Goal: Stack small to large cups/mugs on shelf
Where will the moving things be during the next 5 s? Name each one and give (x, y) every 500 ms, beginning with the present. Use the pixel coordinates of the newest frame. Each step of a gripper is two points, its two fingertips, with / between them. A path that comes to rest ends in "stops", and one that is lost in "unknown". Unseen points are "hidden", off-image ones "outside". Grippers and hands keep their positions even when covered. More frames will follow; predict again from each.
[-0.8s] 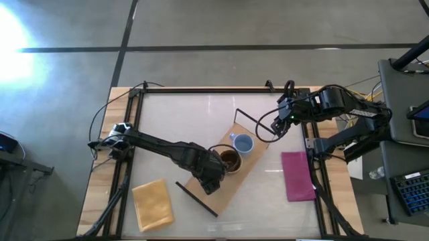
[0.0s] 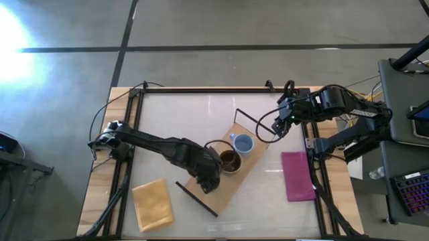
robot's left gripper: (206, 171)/(208, 174) (212, 165)/(213, 169) (215, 161)/(213, 166) (203, 148)/(200, 152) (173, 119)/(171, 123) (168, 124)/(167, 127) (165, 132)/(163, 135) (169, 139)/(168, 142) (171, 141)/(171, 144) (173, 143)/(173, 145) (174, 144)/(174, 146)
robot's right gripper: (276, 120)/(283, 112) (275, 123)/(282, 115) (269, 152)/(262, 139) (275, 158)/(268, 147) (313, 141)/(304, 129) (312, 141)/(304, 130) (295, 146)/(289, 136) (284, 146)/(279, 137) (276, 143)/(274, 135) (272, 147)/(271, 138) (272, 147)/(271, 138)

